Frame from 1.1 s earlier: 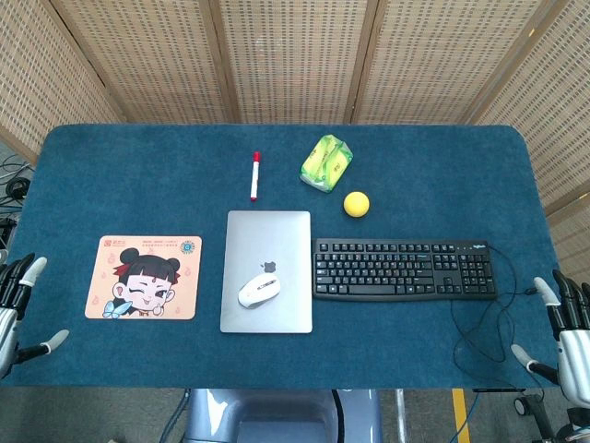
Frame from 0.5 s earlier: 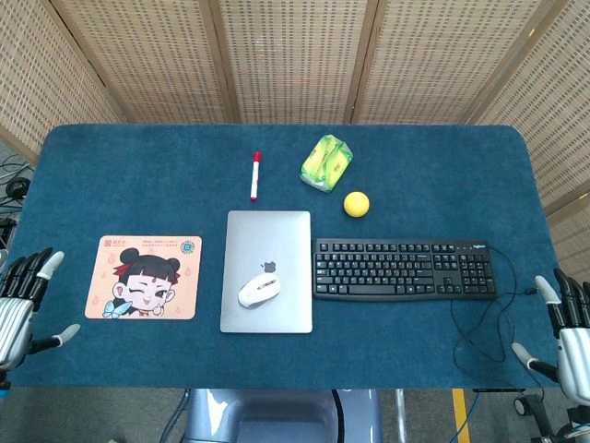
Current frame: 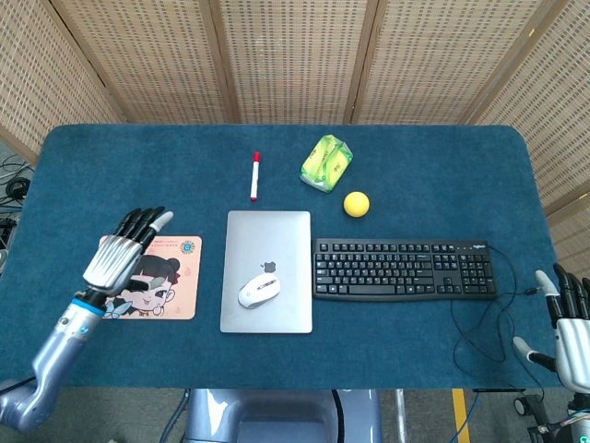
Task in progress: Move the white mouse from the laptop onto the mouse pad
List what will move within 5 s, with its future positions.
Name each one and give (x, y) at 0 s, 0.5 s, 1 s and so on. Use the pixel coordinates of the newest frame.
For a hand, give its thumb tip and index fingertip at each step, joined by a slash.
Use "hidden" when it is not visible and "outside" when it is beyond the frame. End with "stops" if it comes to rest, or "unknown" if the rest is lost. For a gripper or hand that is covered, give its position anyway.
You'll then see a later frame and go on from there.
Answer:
white computer mouse: (259, 291) (259, 291) (259, 291) (263, 294) (270, 301) (274, 304) (274, 304) (274, 304) (274, 303) (272, 299) (222, 280)
left robot hand: (158, 284)/(171, 214) (211, 269)/(233, 210) (233, 279)/(263, 226) (247, 292)/(280, 242) (258, 307)/(299, 265) (263, 313)/(308, 278) (264, 311)/(308, 300) (264, 308)/(299, 309) (262, 307)/(301, 312) (258, 303)/(291, 307) (209, 285)/(243, 287)
right robot hand: (515, 340)/(538, 272) (517, 335)/(540, 268) (522, 334)/(547, 268) (526, 333)/(553, 267) (528, 332)/(556, 266) (530, 332)/(559, 266) (533, 330)/(564, 264) (536, 328)/(568, 263) (543, 327)/(577, 262) stops

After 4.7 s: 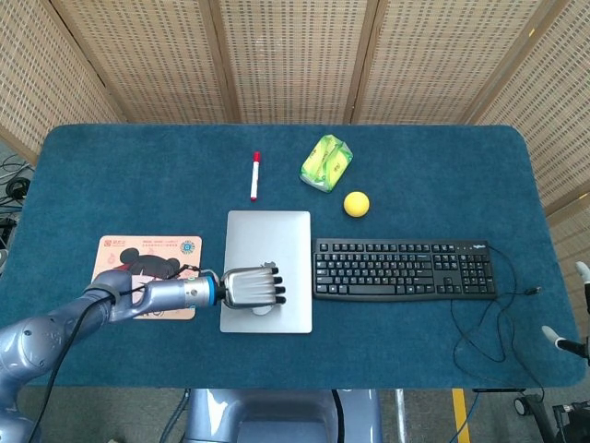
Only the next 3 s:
white computer mouse: (261, 293) (189, 268) (159, 276) (143, 278) stops
left robot hand: (247, 297)/(279, 301) (175, 274)/(211, 274) (146, 283)/(180, 281) (131, 286)/(164, 283) (129, 287)/(174, 275) (124, 271)/(172, 244) (108, 267)/(118, 203)
right robot hand: (543, 328)/(578, 263) (542, 327)/(575, 263) (544, 326)/(576, 263) (544, 326)/(575, 263) (541, 327)/(571, 264) (535, 330)/(562, 265) (518, 333)/(541, 268)

